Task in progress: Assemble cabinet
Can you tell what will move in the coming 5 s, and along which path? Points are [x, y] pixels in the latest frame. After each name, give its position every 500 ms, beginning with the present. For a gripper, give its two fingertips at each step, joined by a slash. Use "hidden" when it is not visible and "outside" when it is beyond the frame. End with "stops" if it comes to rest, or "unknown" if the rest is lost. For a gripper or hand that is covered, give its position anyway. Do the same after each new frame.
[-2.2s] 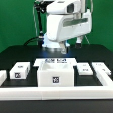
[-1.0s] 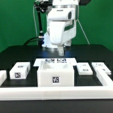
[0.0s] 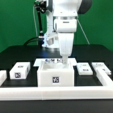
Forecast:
white cabinet body: [56, 74] [56, 74] [56, 74] [56, 74] [59, 75] [74, 78] [84, 79] [86, 79] stops
gripper: [64, 64]/[63, 58] [63, 69]/[63, 63] [63, 68]/[63, 65] [63, 66]/[63, 66] [64, 67]/[64, 67] [81, 70]/[81, 70] [90, 71]/[90, 70] [90, 71]/[89, 70] [90, 74]/[88, 68] [90, 74]/[88, 67] [89, 60]/[87, 55]

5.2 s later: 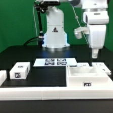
white cabinet door: [101, 68] [101, 68] [101, 68] [101, 68] [101, 68] [101, 68] [101, 69] [100, 66] [97, 61] [95, 57] [92, 56]
gripper: [95, 57]/[92, 53] [99, 58]/[96, 53] [105, 62]/[103, 57] [105, 64]/[102, 59] [104, 67]/[102, 63] [104, 68]/[101, 64] [102, 66]/[102, 66] [102, 66]/[102, 66] [99, 56]/[99, 55] [95, 53]/[95, 52] [93, 53]/[93, 53]

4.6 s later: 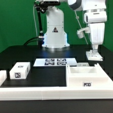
white cabinet door: [94, 56] [92, 56] [90, 56] [88, 56] [87, 58] [88, 60] [87, 60] [87, 60] [89, 62] [90, 64] [91, 67]
gripper: [95, 53]/[95, 52] [93, 53]/[92, 53] [92, 53]/[92, 52] [90, 54]/[89, 53] [89, 55]/[89, 55] [89, 57]/[89, 56] [89, 57]/[89, 56] [89, 57]/[88, 56] [89, 57]/[89, 57] [91, 60]/[90, 60] [91, 61]/[90, 61]

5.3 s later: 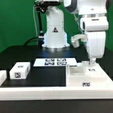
white cabinet door: [91, 68] [92, 70] [93, 71] stops
gripper: [92, 65]/[92, 64] [92, 65]/[92, 65] [94, 68]/[93, 67] [94, 68]/[93, 66] [92, 58]/[90, 55] [92, 59]/[90, 55] [90, 58]/[88, 55] [90, 58]/[90, 55] [89, 60]/[88, 56] [86, 64]/[85, 60] [85, 68]/[84, 63]

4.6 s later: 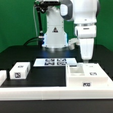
white cabinet door: [85, 69] [85, 69] [85, 69] [83, 67] [80, 62] [76, 59] [75, 60] [70, 60] [74, 59] [74, 60] [74, 60]
gripper: [86, 65]/[85, 61] [85, 68]/[84, 63] [84, 66]/[84, 65] [84, 66]/[84, 65] [80, 58]/[80, 58] [77, 56]/[77, 56] [76, 57]/[76, 56] [69, 57]/[69, 57] [73, 56]/[73, 55] [73, 56]/[73, 56] [74, 57]/[73, 56]

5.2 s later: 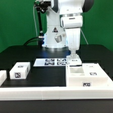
white cabinet door: [74, 60] [74, 61] [75, 62] [75, 63] [76, 65] [77, 67] [78, 70] [79, 71] stops
gripper: [73, 57]/[73, 56] [73, 58]/[73, 58] [74, 59]/[73, 59] [75, 59]/[74, 59] [75, 62]/[75, 61] [76, 63]/[76, 63] [77, 67]/[76, 66] [77, 68]/[77, 68] [77, 69]/[77, 67] [77, 62]/[75, 57] [77, 63]/[75, 57]

